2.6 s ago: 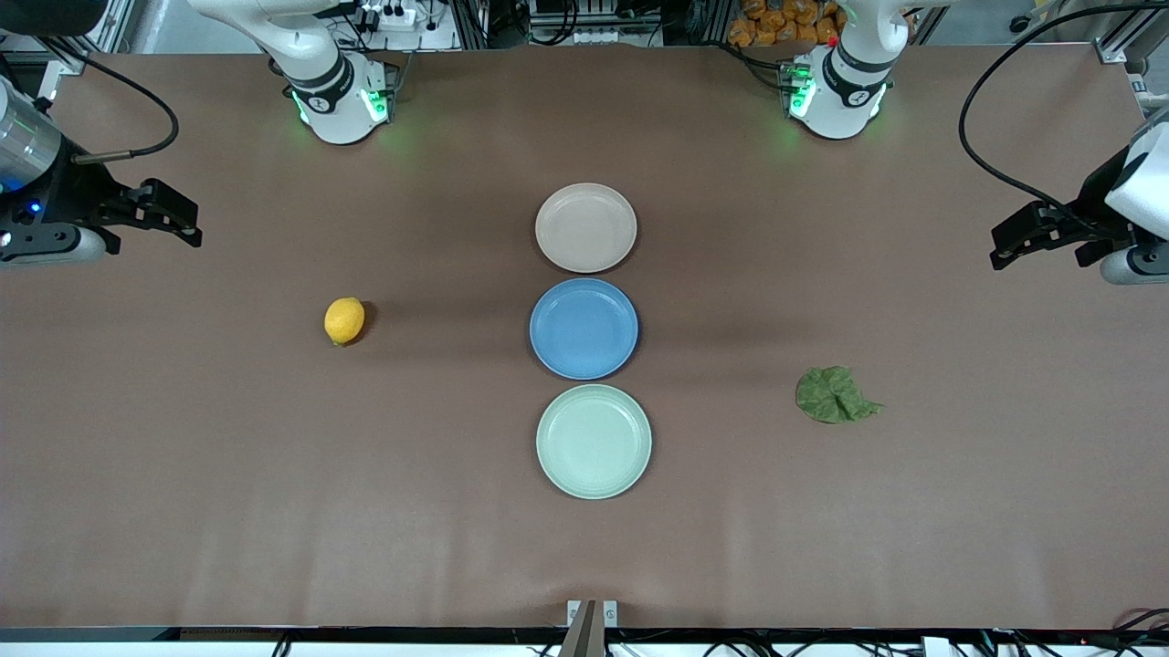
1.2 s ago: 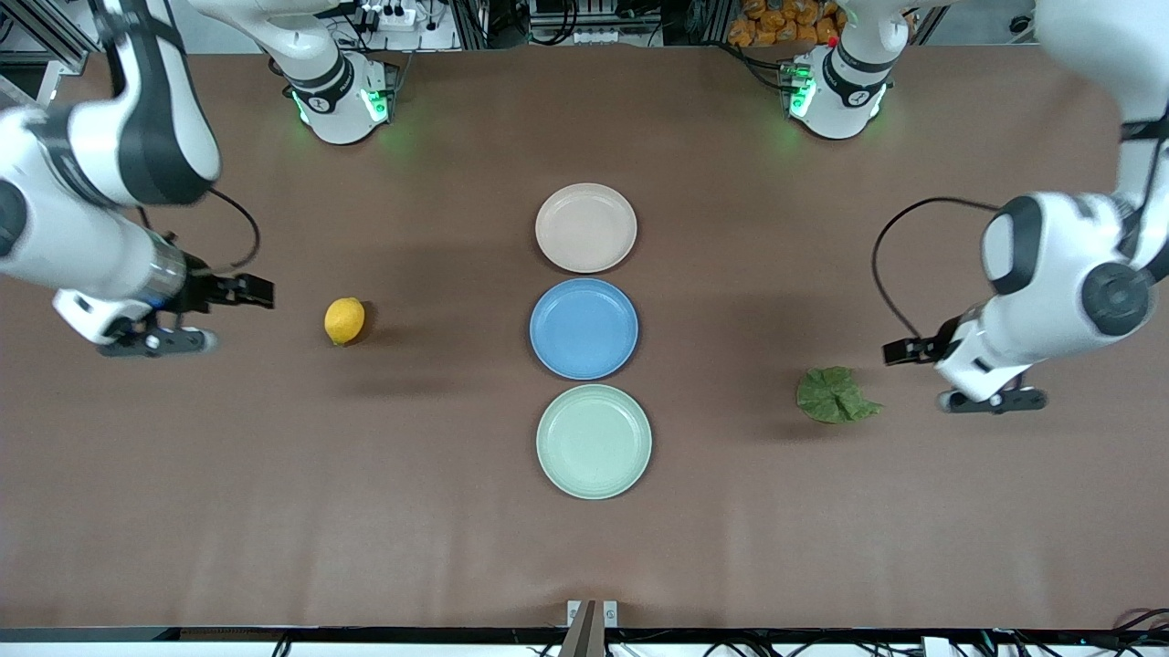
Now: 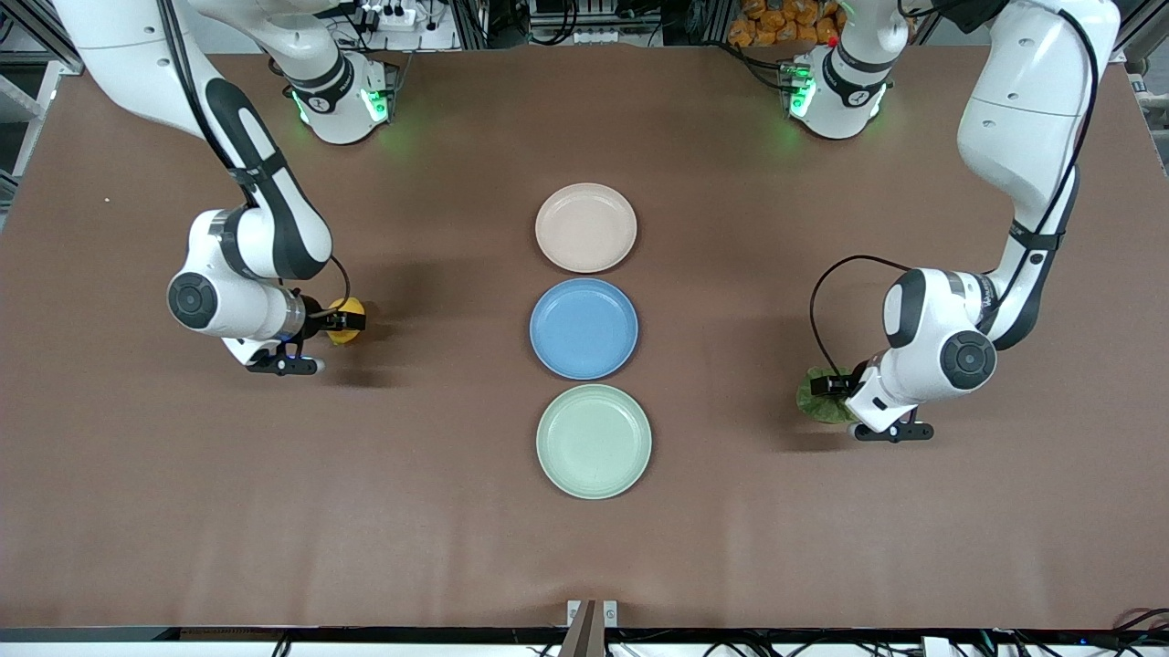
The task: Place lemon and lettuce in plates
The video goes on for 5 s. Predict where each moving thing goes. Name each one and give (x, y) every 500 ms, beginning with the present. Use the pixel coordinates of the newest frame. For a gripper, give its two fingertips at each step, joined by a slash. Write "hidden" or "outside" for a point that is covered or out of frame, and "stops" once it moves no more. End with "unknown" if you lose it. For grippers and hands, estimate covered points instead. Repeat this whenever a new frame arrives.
yellow lemon: (343, 321) (352, 321) (374, 314) (435, 288) (511, 253) (560, 236) (577, 232) stops
green lettuce leaf: (833, 394) (834, 397) (836, 405) (821, 417) (785, 429) (735, 438) (681, 442) (627, 440) (612, 433) stops
robot's left gripper: (817, 392)/(864, 390) (823, 396)/(854, 395) (837, 398)/(838, 398) (824, 407)/(826, 407) (779, 412)/(780, 412) (728, 419)/(730, 419) (674, 430)/(676, 430) (620, 439)/(621, 439) (598, 433)/(600, 432) (600, 413)/(608, 411) (591, 412)/(615, 402)
robot's right gripper: (317, 323)/(360, 325) (334, 322)/(364, 324) (355, 315)/(386, 315) (420, 292)/(453, 292) (493, 250)/(526, 252) (543, 234)/(575, 236) (563, 222)/(594, 224) (560, 224)/(604, 227) (548, 227)/(596, 229) (449, 256)/(502, 254) (323, 288)/(379, 292)

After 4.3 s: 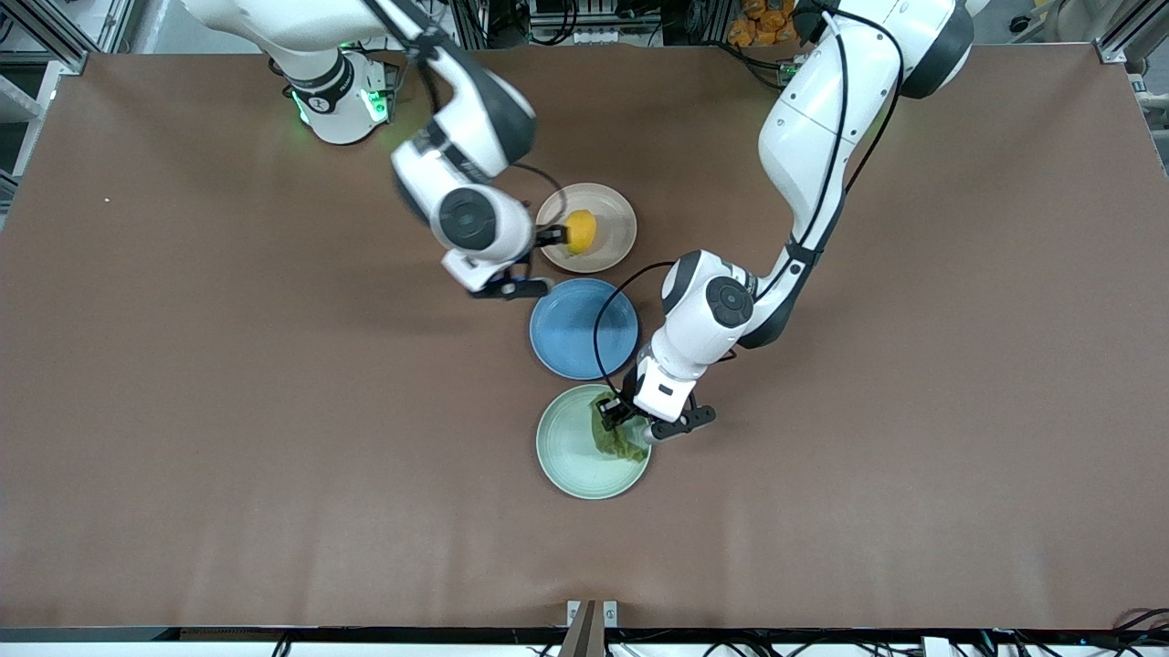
robot's left gripper: (603, 426)/(610, 424) (594, 407)/(606, 402) (590, 418)/(628, 402) (613, 420)/(657, 403) (702, 407)/(756, 387) (829, 358)/(892, 344) (920, 305)/(990, 297) (951, 268)/(1024, 259) (965, 267)/(1037, 257) (970, 268)/(1043, 258) (978, 266)/(1054, 260)
robot's right gripper: (502, 239)/(552, 237) (372, 283)/(427, 282) (265, 282)/(324, 289) (184, 268)/(255, 263) (139, 275)/(213, 270) (116, 279)/(191, 275) (117, 277)/(191, 274) (115, 277)/(189, 274) (116, 273)/(190, 270) (113, 272)/(187, 269) (107, 272)/(180, 270)

